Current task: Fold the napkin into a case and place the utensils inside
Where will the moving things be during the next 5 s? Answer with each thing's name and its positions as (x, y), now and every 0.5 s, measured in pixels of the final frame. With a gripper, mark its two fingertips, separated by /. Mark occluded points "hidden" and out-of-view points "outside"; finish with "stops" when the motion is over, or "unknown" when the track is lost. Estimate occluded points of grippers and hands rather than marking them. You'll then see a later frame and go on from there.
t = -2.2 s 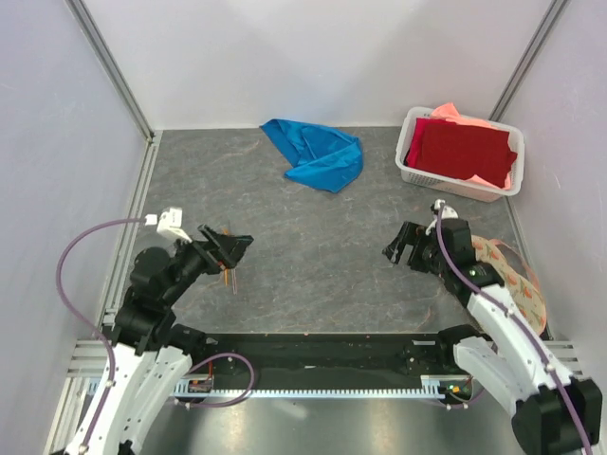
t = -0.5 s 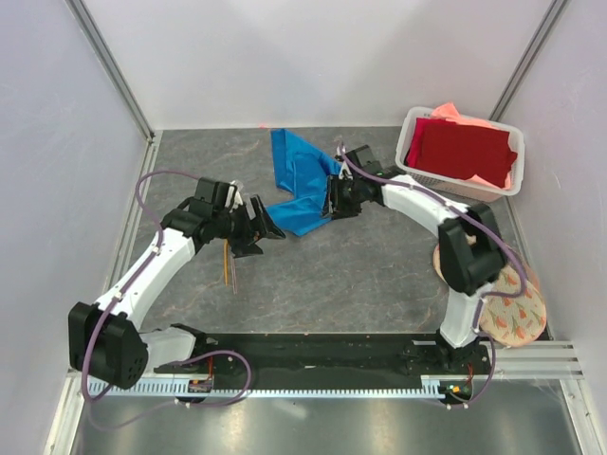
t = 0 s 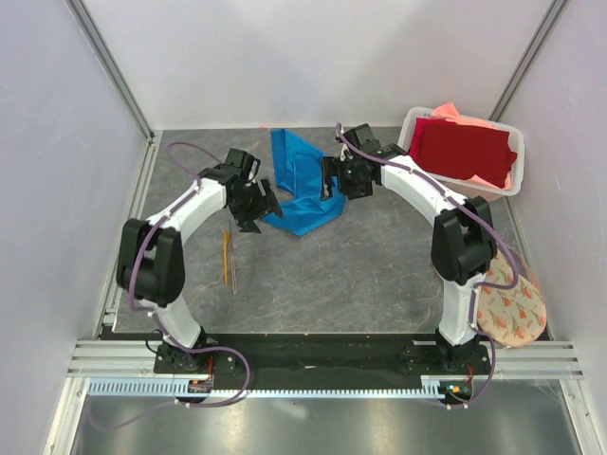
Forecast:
blue satin napkin: (304, 184) (304, 184) (306, 187) (313, 219) (316, 241) (316, 241) (316, 241) (316, 241) (316, 241) (316, 240) (308, 223)
robot's left gripper: (260, 230)/(282, 217) (256, 217)/(276, 205) (268, 212)/(268, 212) (274, 252)/(274, 252) (271, 284)/(271, 284) (272, 286)/(272, 286) (272, 288)/(272, 288) (268, 287)/(268, 287) stops
robot's right gripper: (324, 198)/(349, 197) (326, 203)/(351, 203) (333, 206)/(334, 206) (330, 255)/(347, 255) (314, 204)/(326, 203) (305, 215)/(315, 214) (312, 214)/(312, 214) (320, 190)/(320, 190) (314, 205)/(321, 205) (306, 210)/(316, 210) (312, 210)/(312, 210)

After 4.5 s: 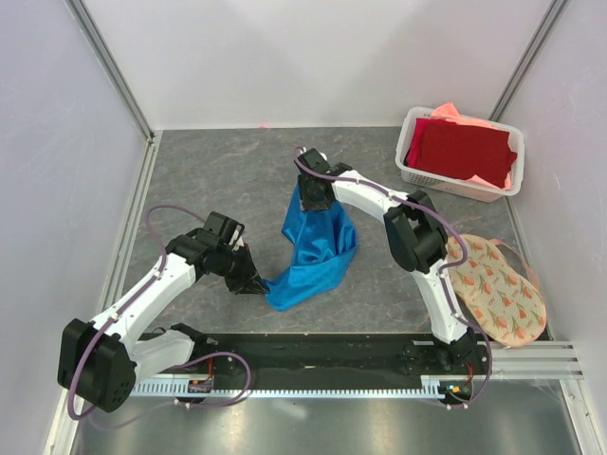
blue satin napkin: (316, 241) (308, 224) (300, 207) (312, 226) (321, 260) (328, 258) (333, 246) (330, 228) (326, 220) (322, 231) (323, 230)
robot's left gripper: (268, 291)/(268, 291) (267, 290)/(267, 290) (237, 244)/(237, 244) (220, 244)/(220, 244) (246, 284)/(246, 284) (273, 279)/(273, 279) (299, 249)/(299, 249) (281, 207)/(281, 207) (248, 268)/(263, 262) (258, 246)/(269, 241) (295, 236)/(304, 233)
robot's right gripper: (306, 210)/(316, 210) (312, 210)/(312, 210) (346, 151)/(346, 151) (394, 198)/(394, 198) (397, 300)/(397, 300) (392, 289)/(392, 289) (369, 258)/(369, 258) (364, 224)/(364, 224) (386, 288)/(398, 290) (370, 252)/(391, 255) (364, 235)/(381, 236)

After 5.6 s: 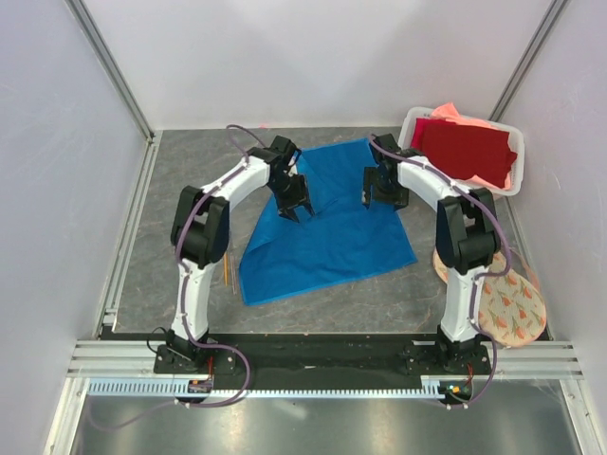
blue satin napkin: (328, 225) (328, 225) (328, 225) (328, 225) (328, 225) (328, 225) (328, 225) (339, 212) (346, 207) (333, 236) (329, 253)
robot's left gripper: (299, 221)/(313, 215) (259, 265)/(276, 257) (249, 287)/(265, 275) (243, 297)/(259, 283) (242, 303)/(259, 287) (242, 302)/(253, 292) (244, 308)/(251, 301) (251, 284)/(251, 284) (239, 179)/(239, 179) (152, 181)/(152, 181) (233, 127)/(233, 127)
robot's right gripper: (370, 207)/(395, 209) (413, 245)/(430, 253) (411, 258)/(424, 265) (411, 259)/(420, 264) (412, 260)/(412, 260) (410, 259)/(410, 259) (410, 257)/(410, 257) (412, 254)/(412, 254) (448, 183)/(448, 183) (513, 220)/(513, 220) (462, 185)/(462, 185)

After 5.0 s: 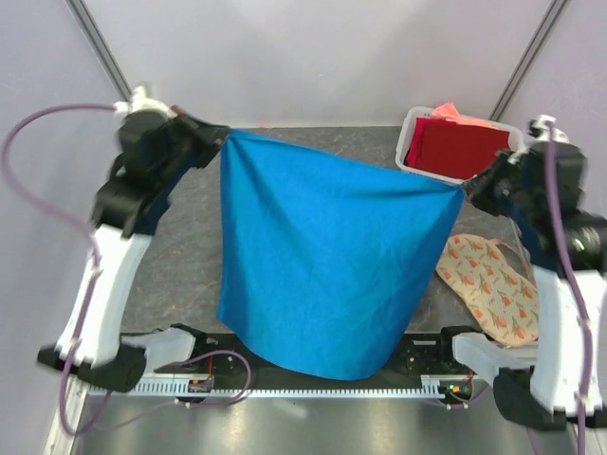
blue satin napkin: (328, 254) (335, 240) (340, 229) (336, 239) (335, 243) (334, 244) (336, 239) (340, 230) (341, 232) (341, 237) (341, 239)
robot's left gripper: (227, 128)/(227, 128) (273, 146)/(273, 146) (282, 142)/(282, 142) (271, 164)/(271, 164) (264, 190)/(264, 190) (263, 193)/(263, 193) (263, 207)/(263, 207) (264, 207)/(264, 207) (261, 206)/(261, 206) (255, 235)/(255, 235) (255, 244)/(255, 244)
robot's right gripper: (466, 184)/(466, 184) (442, 187)/(442, 187) (436, 188)/(436, 188) (428, 228)/(428, 228) (423, 242)/(423, 242) (413, 251)/(413, 251) (413, 250)/(413, 250) (421, 222)/(421, 222) (429, 229)/(429, 229) (428, 258)/(428, 258) (424, 271)/(424, 271)

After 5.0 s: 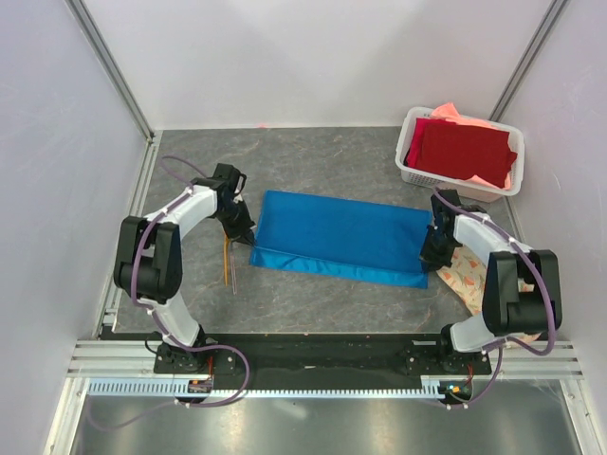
robot's left gripper: (255, 244)/(255, 244) (256, 245)/(256, 245) (254, 248)/(254, 248) (253, 260)/(253, 260) (255, 252)/(255, 252) (254, 244)/(254, 244) (253, 253)/(253, 253) (249, 255)/(255, 252) (257, 230)/(262, 228) (258, 257)/(260, 256) (257, 242)/(260, 241)
robot's right gripper: (424, 271)/(424, 271) (426, 266)/(426, 266) (428, 268)/(428, 268) (424, 279)/(424, 279) (424, 270)/(424, 270) (428, 265)/(428, 265) (424, 275)/(424, 275) (419, 278)/(425, 280) (411, 251)/(430, 259) (414, 270)/(420, 272) (414, 255)/(425, 259)

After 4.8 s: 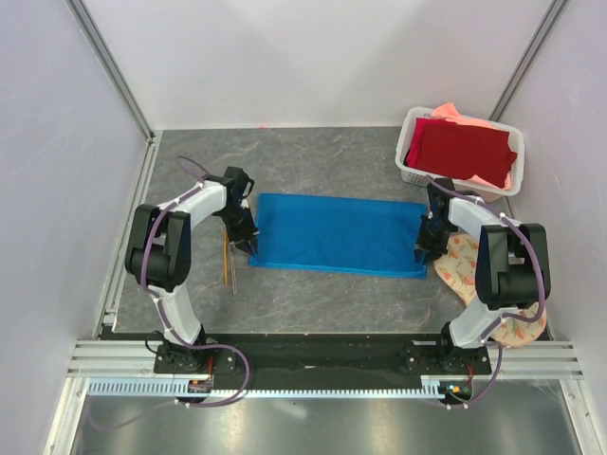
blue satin napkin: (340, 235) (340, 235) (340, 235) (340, 235) (340, 235) (340, 235) (342, 235) (344, 236) (346, 236) (349, 235) (356, 236)
robot's left gripper: (254, 253)/(257, 252) (273, 239)/(276, 238) (278, 239)/(281, 238) (278, 240)/(283, 238) (279, 241)/(284, 239) (276, 237)/(281, 235) (278, 236)/(283, 234) (291, 234)/(296, 231) (290, 236)/(294, 233) (296, 241)/(300, 238) (311, 256)/(315, 254)
robot's right gripper: (417, 260)/(423, 262) (411, 232)/(428, 238) (421, 227)/(425, 228) (419, 235)/(427, 237) (422, 236)/(429, 238) (421, 237)/(424, 238) (424, 237)/(424, 237) (430, 231)/(430, 231) (429, 228)/(429, 228) (424, 221)/(424, 221) (429, 216)/(429, 216)

